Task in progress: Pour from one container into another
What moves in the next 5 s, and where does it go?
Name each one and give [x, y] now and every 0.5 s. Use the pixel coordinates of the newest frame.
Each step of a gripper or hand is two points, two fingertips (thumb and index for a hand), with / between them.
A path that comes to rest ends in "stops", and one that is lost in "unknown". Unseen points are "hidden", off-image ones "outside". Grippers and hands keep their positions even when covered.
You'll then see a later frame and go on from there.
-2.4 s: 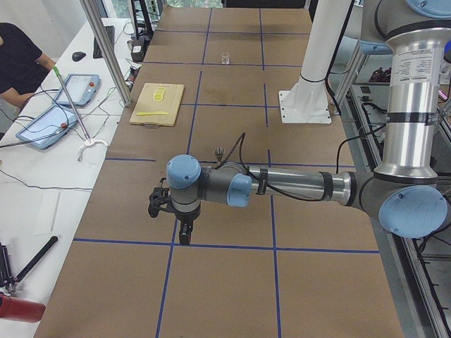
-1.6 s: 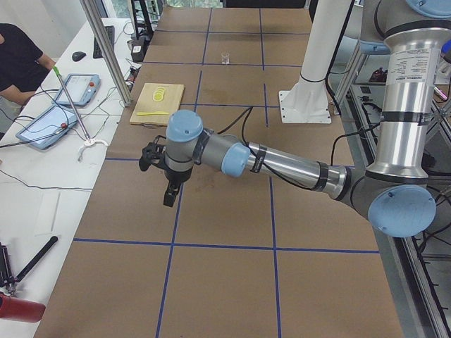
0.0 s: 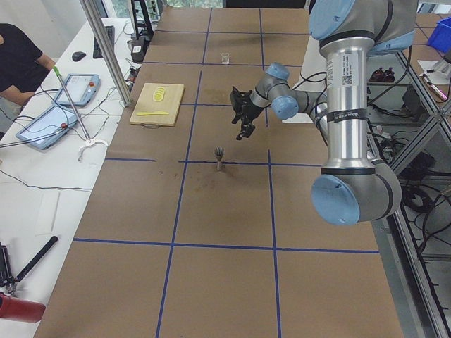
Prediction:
steel jigger: [219, 158] [219, 158] [219, 158] [219, 158] [219, 158] [219, 158] [219, 158] [219, 158] [219, 158] [219, 158] [217, 147]
robot's left gripper: [239, 140]/[235, 125] [245, 147]/[239, 132] [237, 156]/[233, 142] [233, 164]/[229, 150] [230, 167]/[225, 153] [227, 168]/[222, 155] [220, 167]/[216, 155] [215, 167]/[211, 156] [214, 165]/[211, 157] [214, 165]/[212, 159] [211, 156]/[210, 153]
robot's right gripper: outside outside outside [227, 1]/outside [229, 11]/[231, 6] [230, 24]/[233, 18] [230, 25]/[232, 20] [231, 28]/[233, 22] stops

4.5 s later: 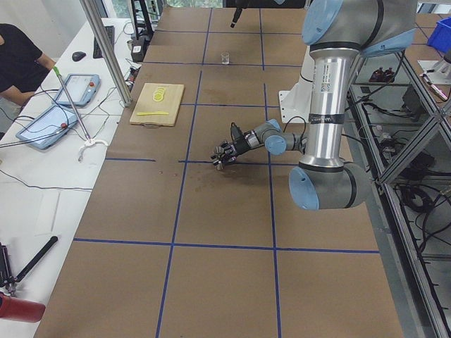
steel jigger: [219, 158] [217, 146] [214, 134] [213, 127] [213, 122] [213, 117] [213, 120] [213, 123] stops
robot's left gripper: [214, 165]/[212, 159] [211, 156]/[210, 153] [209, 139]/[208, 136] [207, 128]/[207, 124] [207, 122]/[207, 119] [208, 122]/[208, 119] [208, 125]/[208, 122] [207, 129]/[208, 126] stops
robot's right gripper: [232, 29]/[234, 24] [232, 30]/[234, 24] [234, 36]/[235, 29] [234, 45]/[235, 39] [235, 50]/[234, 44] [230, 55]/[230, 48] [227, 62]/[227, 55] [227, 64]/[226, 57] stops

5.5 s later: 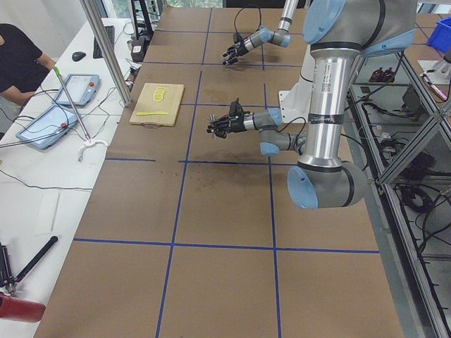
steel jigger: [213, 127] [215, 118] [217, 109] [219, 100] [224, 90] [226, 85] [225, 84] [224, 82] stops
small clear glass cup: [225, 58] [222, 55] [219, 52] [216, 50] [212, 52] [210, 52] [208, 49] [210, 51] [211, 52] stops
hand on the left: [34, 93]/[32, 98] [34, 93]/[32, 98] [34, 93]/[32, 98] [34, 93]/[32, 98] [34, 93]/[32, 98] [35, 91]/[33, 96] [38, 87]/[36, 92] [39, 76]/[41, 84] [40, 66]/[46, 76] [31, 61]/[37, 72] [19, 58]/[25, 69]
hand on the right: outside outside outside outside outside outside outside outside [35, 66]/[39, 73] [24, 61]/[27, 68] [10, 55]/[11, 62]
robot's left gripper: [207, 131]/[208, 128] [207, 128]/[208, 125] [208, 119]/[209, 116] [215, 105]/[217, 103] [222, 96]/[224, 94] [223, 88]/[226, 85] [223, 88]/[225, 86] [220, 86]/[222, 85] [218, 84]/[220, 82] stops
robot's right gripper: [223, 65]/[223, 59] [221, 63]/[221, 59] [217, 59]/[216, 55] [214, 57]/[212, 52] [211, 60]/[208, 56] [209, 60]/[205, 55] [207, 57]/[203, 51] [206, 56]/[201, 49] [209, 60]/[204, 52] [211, 62]/[206, 55] [212, 63]/[207, 55]

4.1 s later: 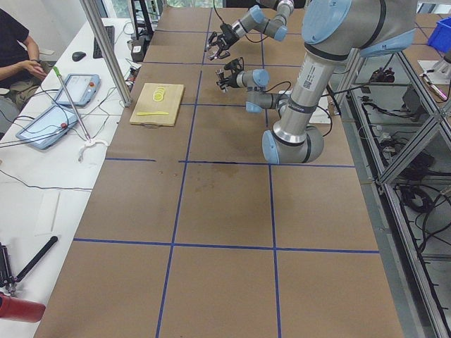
small clear glass cup: [211, 52] [213, 53] [214, 54] [215, 54] [215, 53] [215, 53] [214, 52] [215, 52] [215, 51] [212, 46] [209, 41]
hand on the left: [40, 64]/[46, 74] [29, 61]/[34, 71] [17, 57]/[22, 69] [26, 59]/[32, 70] [42, 63]/[48, 73] [44, 59]/[50, 70] [46, 58]/[52, 68] [47, 61]/[52, 69] [48, 65]/[51, 70] stops
hand on the right: [35, 66]/[39, 73] [21, 60]/[24, 67] [7, 54]/[8, 61] [16, 56]/[19, 64] [33, 62]/[38, 70] [36, 62]/[41, 70] [38, 62]/[43, 71] [38, 64]/[43, 72] stops
robot's right gripper: [209, 61]/[205, 53] [211, 62]/[206, 55] [212, 63]/[207, 56] [213, 62]/[207, 54] [213, 61]/[208, 53] [212, 59]/[207, 52] [211, 58]/[206, 50] [212, 58]/[208, 50] [212, 57]/[207, 49] [208, 54]/[204, 45] [204, 46]/[201, 37]

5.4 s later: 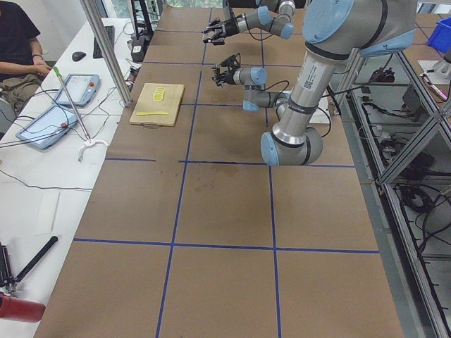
steel jigger: [217, 75] [208, 85] [199, 94] [196, 108] [198, 126] [200, 144] [206, 154] [212, 157] [213, 158] stops
small clear glass cup: [207, 37] [209, 40] [212, 43] [213, 45] stops
robot's left gripper: [214, 79]/[216, 77] [205, 81]/[208, 79] [193, 95]/[196, 93] [189, 116]/[191, 114] [187, 143]/[188, 139] [191, 155]/[192, 151] [202, 159]/[202, 155] [205, 161]/[205, 157] [207, 161]/[207, 158] stops
robot's right gripper: [203, 43]/[201, 35] [208, 46]/[207, 41] [209, 49]/[210, 44] [210, 52]/[210, 48] [211, 53]/[212, 48] [213, 52]/[213, 47] stops

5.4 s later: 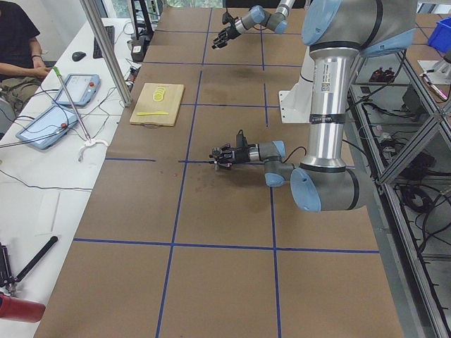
small clear glass cup: [216, 44] [217, 45] [217, 46] [218, 47] [220, 50] [222, 53] [224, 56] [226, 58] stops
hand on the left: [46, 68]/[49, 73] [46, 68]/[49, 73] [46, 67]/[49, 71] [44, 63]/[48, 69] [44, 62]/[48, 70] [44, 61]/[48, 72] [44, 61]/[48, 73] [42, 61]/[44, 73] [41, 61]/[42, 72] [41, 58]/[46, 67] [41, 55]/[49, 63]
robot's left gripper: [209, 162]/[210, 156] [210, 163]/[211, 154] [214, 165]/[215, 150] [219, 172]/[221, 157] [225, 168]/[228, 152] [233, 162]/[236, 146] [238, 153]/[242, 137] [239, 149]/[243, 133] [239, 148]/[243, 131] [240, 144]/[244, 127] [241, 141]/[245, 124]
robot's right gripper: [213, 49]/[213, 45] [214, 50]/[215, 45] [214, 51]/[215, 46] [214, 52]/[215, 47] [214, 53]/[215, 48] [217, 58]/[218, 53] [221, 61]/[222, 57] [223, 62]/[224, 58] [224, 63]/[225, 58] stops

